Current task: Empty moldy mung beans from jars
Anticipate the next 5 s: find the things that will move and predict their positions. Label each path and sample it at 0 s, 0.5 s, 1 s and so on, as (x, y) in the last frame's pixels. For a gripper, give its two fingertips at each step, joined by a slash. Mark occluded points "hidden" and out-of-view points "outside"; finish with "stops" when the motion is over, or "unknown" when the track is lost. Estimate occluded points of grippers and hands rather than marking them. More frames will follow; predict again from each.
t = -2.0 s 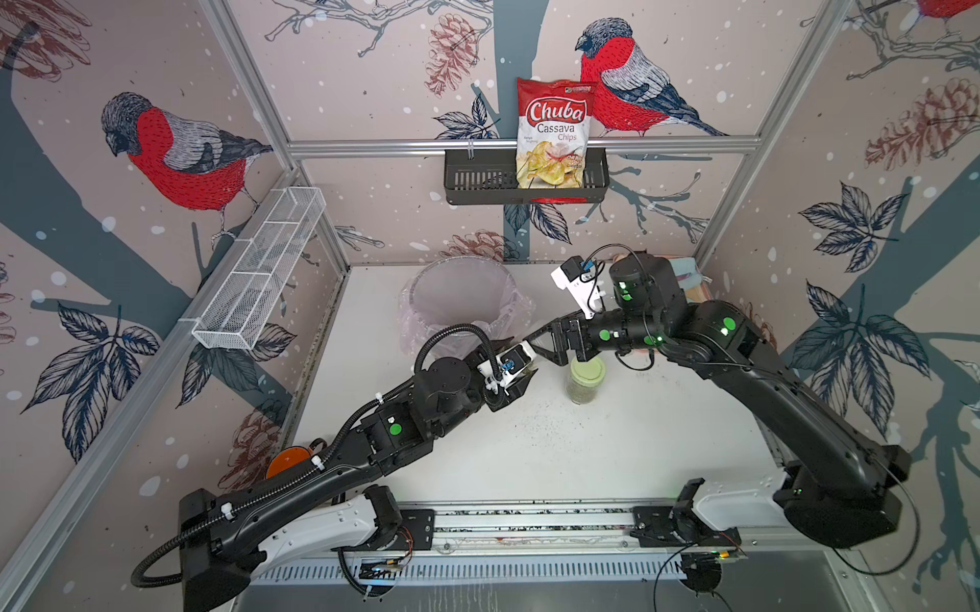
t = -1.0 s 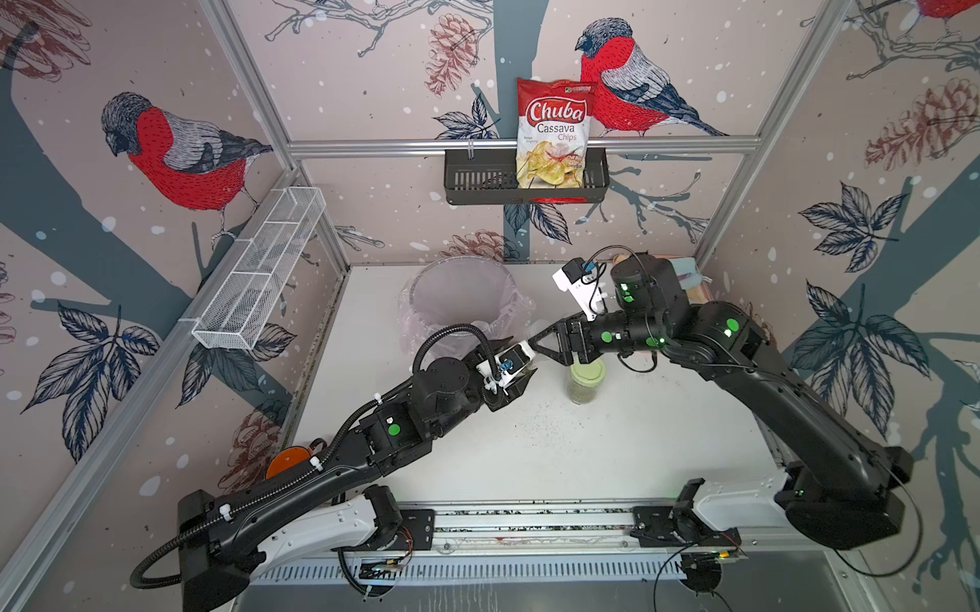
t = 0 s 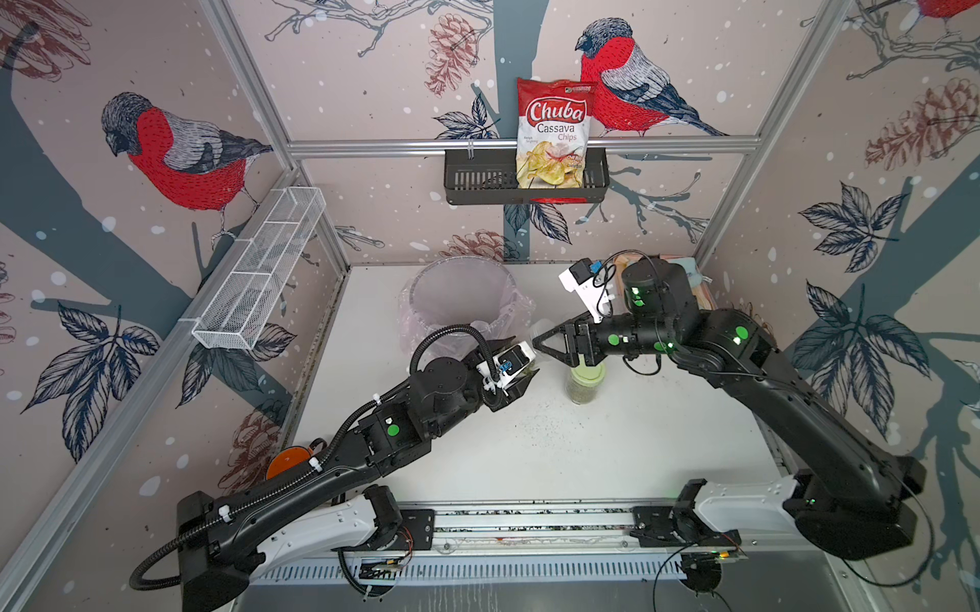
translucent jar lid: (545, 334) (547, 334) (550, 331) (560, 319) (573, 305) (579, 298) (582, 295) (593, 281) (601, 264) (597, 265) (591, 274)
robot's right gripper: (536, 342)/(554, 333) (539, 345)/(555, 331) (544, 345)/(557, 330) (552, 332)/(564, 317) (567, 316)/(580, 304) (571, 310)/(583, 298) (572, 310)/(584, 297) (583, 290)/(597, 281) (590, 269)/(606, 266) stops

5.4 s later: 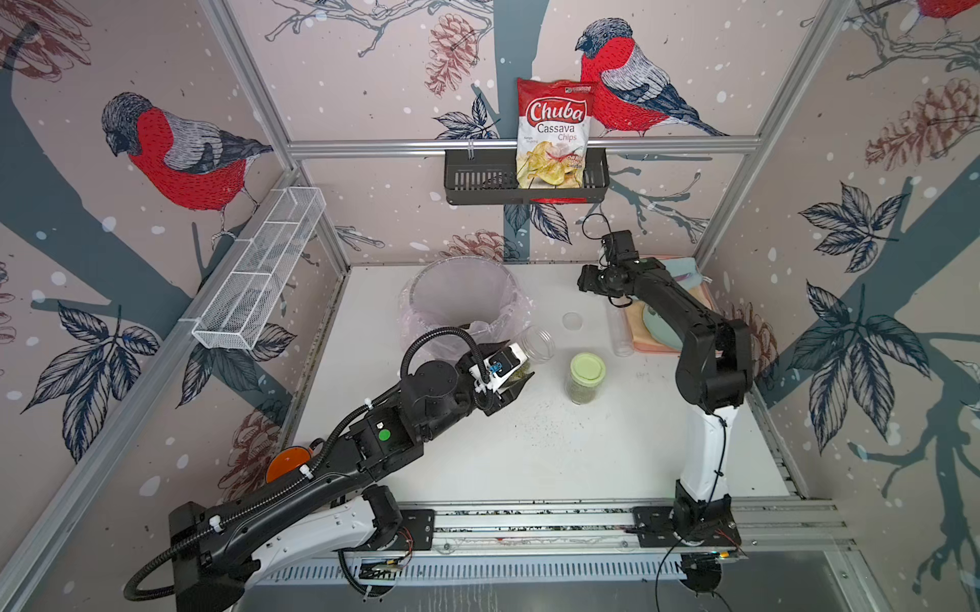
clear jar of mung beans: (527, 355) (529, 355) (528, 355) (526, 355) (524, 355) (524, 355) (524, 354) (524, 352) (525, 347) (517, 330) (490, 306)
translucent jar lid: (586, 282) (580, 300) stops
robot's left gripper: (509, 342)/(529, 369) (511, 343)/(530, 370) (510, 342)/(530, 369) (507, 342)/(527, 369) (505, 342)/(525, 369) (506, 343)/(526, 369) (505, 342)/(525, 368) (504, 341)/(524, 367) (504, 338)/(524, 364) (499, 320)/(522, 345) (462, 294)/(488, 316)
robot's right gripper: (578, 283)/(599, 287) (565, 307)/(586, 309) (570, 324)/(591, 325) (574, 320)/(595, 321) (569, 291)/(589, 294) (573, 304)/(594, 306) (569, 306)/(596, 308) (567, 282)/(596, 284) (575, 262)/(607, 265) (581, 265)/(615, 267) (582, 261)/(616, 263)

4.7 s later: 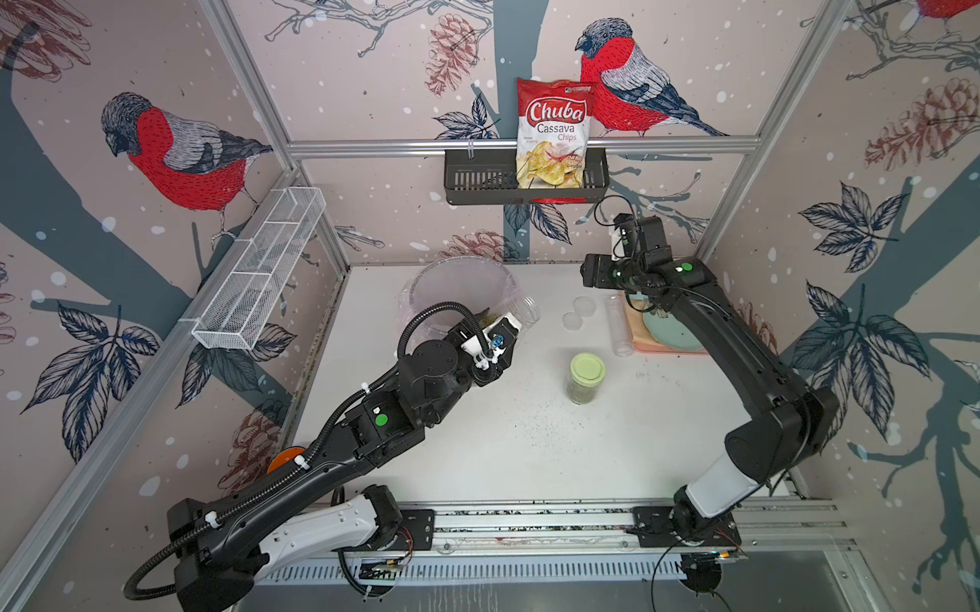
clear jar of mung beans: (511, 321) (472, 293) (452, 269) (443, 266) (442, 274) (446, 288) (448, 295) stops
robot's left gripper: (488, 309)/(511, 333) (445, 283)/(472, 303) (424, 262)/(451, 280) (406, 262)/(431, 279) (407, 265)/(427, 285) (406, 275)/(419, 298) (411, 281)/(417, 305) (413, 276)/(417, 300) (418, 272)/(421, 297) (414, 273)/(416, 297) (427, 276)/(426, 300)
robot's right gripper: (582, 269)/(616, 272) (570, 247)/(602, 250) (527, 234)/(550, 229) (513, 237)/(519, 224) (503, 244)/(512, 234) (506, 242)/(518, 232) (510, 244)/(522, 234) (511, 245)/(522, 235) (511, 242)/(522, 232) (497, 248)/(507, 237) (486, 251)/(495, 240)

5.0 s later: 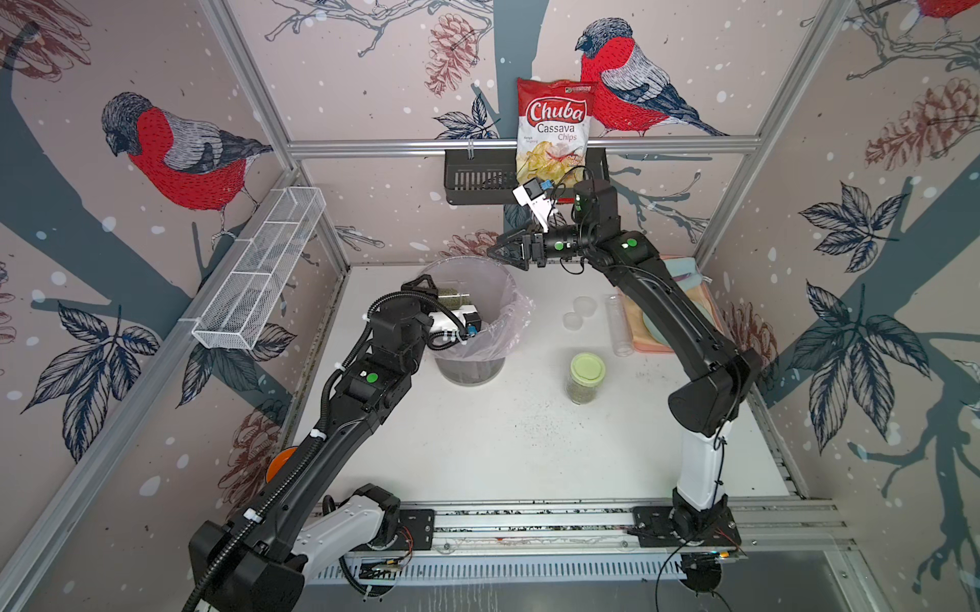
robot's left gripper: (427, 276)/(426, 300) (424, 277)/(422, 301) (425, 259)/(421, 283) (425, 251)/(420, 274) (418, 261)/(412, 285) (426, 263)/(417, 287) (435, 260)/(425, 282) (446, 260)/(434, 282) (448, 266)/(435, 288) (450, 271)/(436, 292) (455, 272)/(442, 292)
robot's right gripper: (488, 252)/(496, 241) (482, 254)/(490, 243) (487, 260)/(495, 247) (488, 257)/(496, 242) (480, 262)/(487, 246) (463, 276)/(472, 256) (456, 283)/(466, 263) (456, 290)/(465, 268) (459, 302)/(465, 277) (456, 307)/(461, 282) (456, 311)/(459, 285)

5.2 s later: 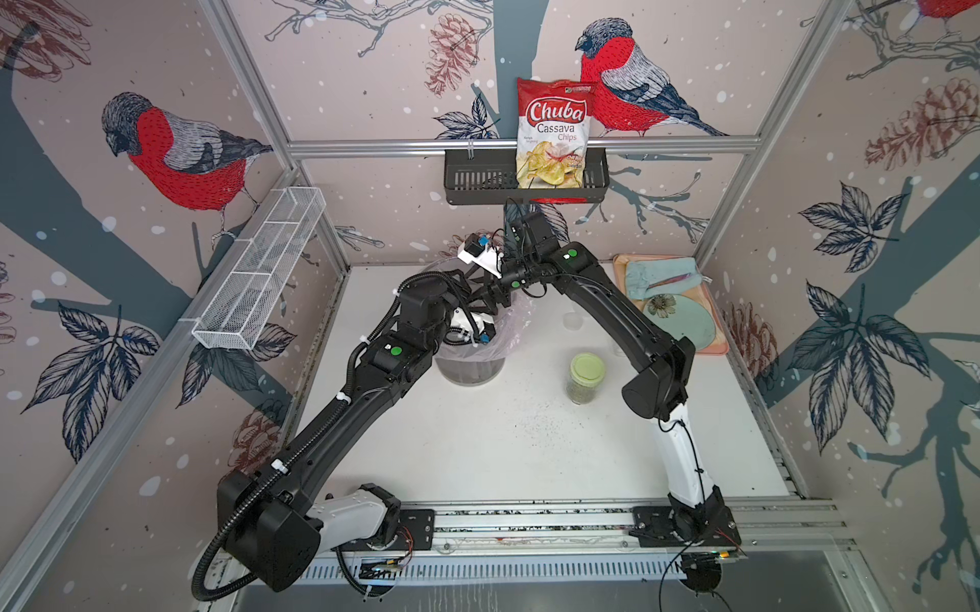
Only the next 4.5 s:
clear jar of mung beans: (469, 301) (467, 298) (466, 291) (464, 284) (457, 276) (450, 272) (450, 269) (449, 267) (452, 268) (458, 271)
robot's left gripper: (458, 270)/(445, 290) (457, 267)/(444, 287) (456, 266)/(443, 286) (458, 254)/(440, 286) (441, 248)/(432, 282) (409, 227)/(428, 264) (358, 221)/(419, 243) (365, 234)/(426, 249) (363, 239)/(424, 248) (356, 239)/(418, 244)
robot's right gripper: (458, 310)/(460, 285) (459, 304)/(460, 286) (457, 303)/(458, 285) (456, 301)/(459, 284) (453, 288)/(457, 274) (447, 282)/(454, 268) stops

